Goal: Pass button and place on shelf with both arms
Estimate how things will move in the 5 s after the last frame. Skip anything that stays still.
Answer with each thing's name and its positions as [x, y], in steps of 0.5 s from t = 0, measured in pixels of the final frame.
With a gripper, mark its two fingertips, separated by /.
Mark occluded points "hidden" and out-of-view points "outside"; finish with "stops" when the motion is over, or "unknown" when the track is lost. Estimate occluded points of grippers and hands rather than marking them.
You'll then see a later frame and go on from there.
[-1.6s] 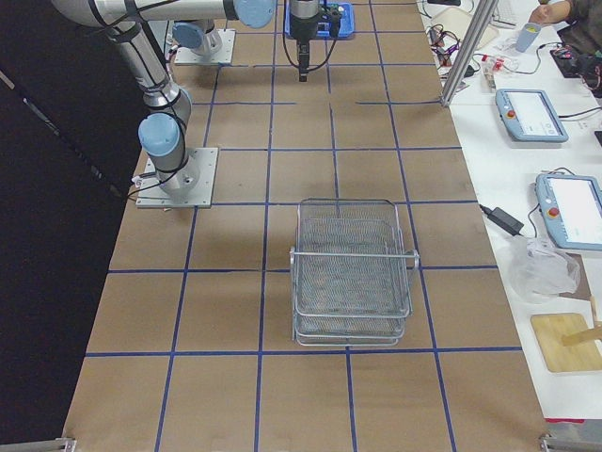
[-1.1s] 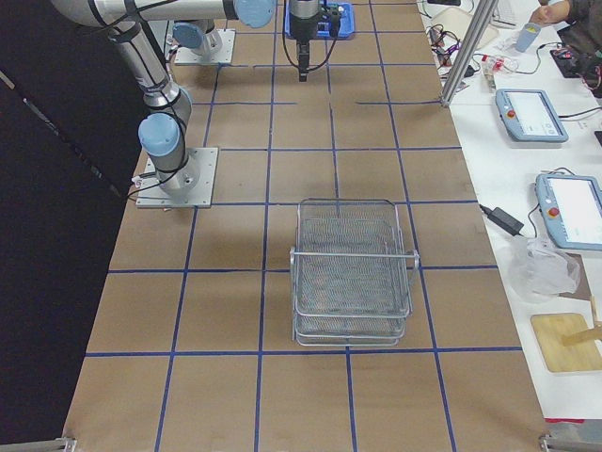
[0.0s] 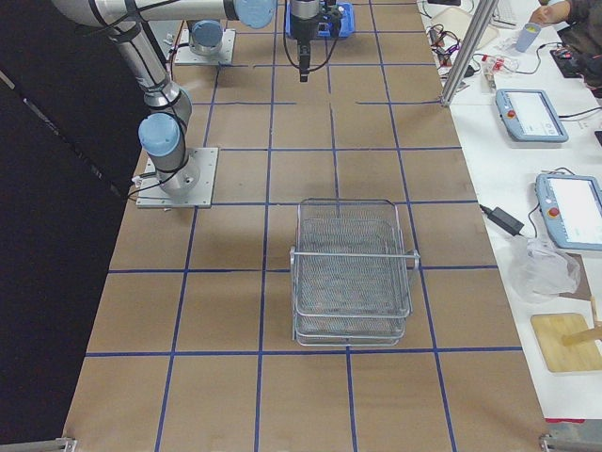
robot's left gripper: outside/[327, 9] [314, 11]/[320, 22] [312, 17]/[317, 26] [313, 21]/[315, 26] [318, 18]/[317, 20] [327, 18]/[327, 18] [321, 14]/[321, 15] [317, 15]/[317, 22] [315, 19]/[316, 26] [314, 21]/[315, 25] [319, 15]/[319, 18]
robot's right gripper: [303, 63]/[304, 82] [304, 63]/[304, 82] [303, 63]/[304, 82] [303, 63]/[304, 82] [306, 64]/[306, 83] [309, 72]/[307, 92] [305, 70]/[302, 90] [302, 67]/[300, 88] [299, 70]/[297, 91] stops

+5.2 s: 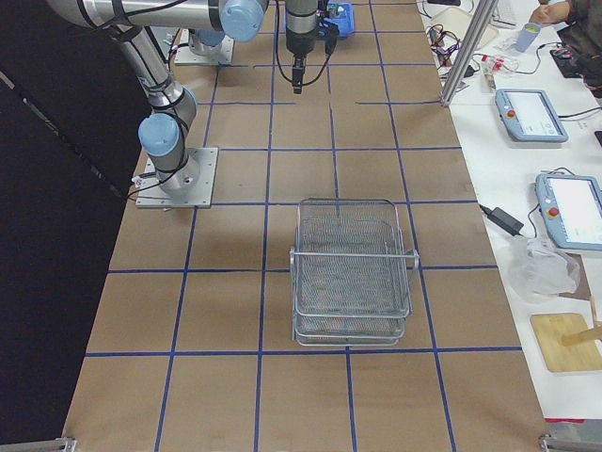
robot's left gripper: [322, 11]/[321, 14] [330, 11]/[325, 13] [343, 14]/[336, 15] [345, 28]/[337, 29] [346, 39]/[337, 40] [349, 41]/[340, 43] stops
robot's right gripper: [302, 73]/[298, 93] [309, 73]/[298, 94] [320, 61]/[304, 83] [341, 43]/[319, 62] [352, 37]/[325, 52] [356, 35]/[328, 46] [360, 35]/[331, 43] [362, 37]/[333, 44] stops

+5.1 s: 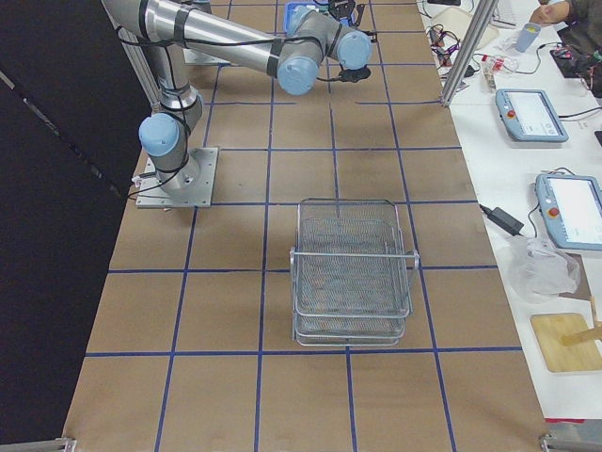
red and blue push button: hidden hidden hidden hidden hidden hidden hidden hidden [329, 116] [327, 147] [323, 189]
robot's left gripper: [352, 44]/[343, 46] [352, 43]/[342, 45] [351, 44]/[342, 46] [351, 45]/[341, 47] [350, 45]/[341, 47] [353, 43]/[338, 46] [357, 35]/[330, 40] [345, 27]/[320, 31] [337, 4]/[317, 9] outside/[313, 1] outside
robot's right gripper: [365, 36]/[336, 41] [365, 38]/[337, 42] [364, 39]/[337, 42] [362, 39]/[339, 42] [357, 40]/[343, 41] [356, 40]/[345, 41] [357, 43]/[346, 44] [353, 65]/[343, 68] [337, 97]/[329, 102] [319, 141]/[315, 149] [321, 184]/[318, 193]

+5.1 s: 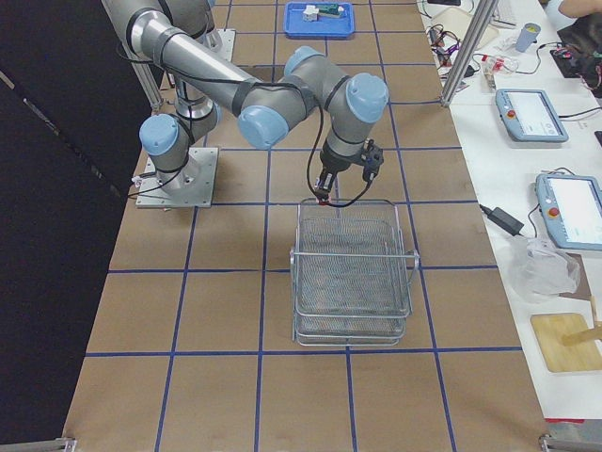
red and blue push button: [323, 197] [330, 204] [338, 211] [342, 215] stops
robot's right gripper: [324, 188]/[321, 198] [335, 199]/[332, 209] [338, 202]/[336, 212] [340, 205]/[338, 215] [340, 206]/[337, 216] [340, 204]/[337, 217] [343, 178]/[337, 203] [331, 105]/[330, 129] [307, 69]/[307, 89] [300, 61]/[300, 80] [295, 68]/[294, 86]

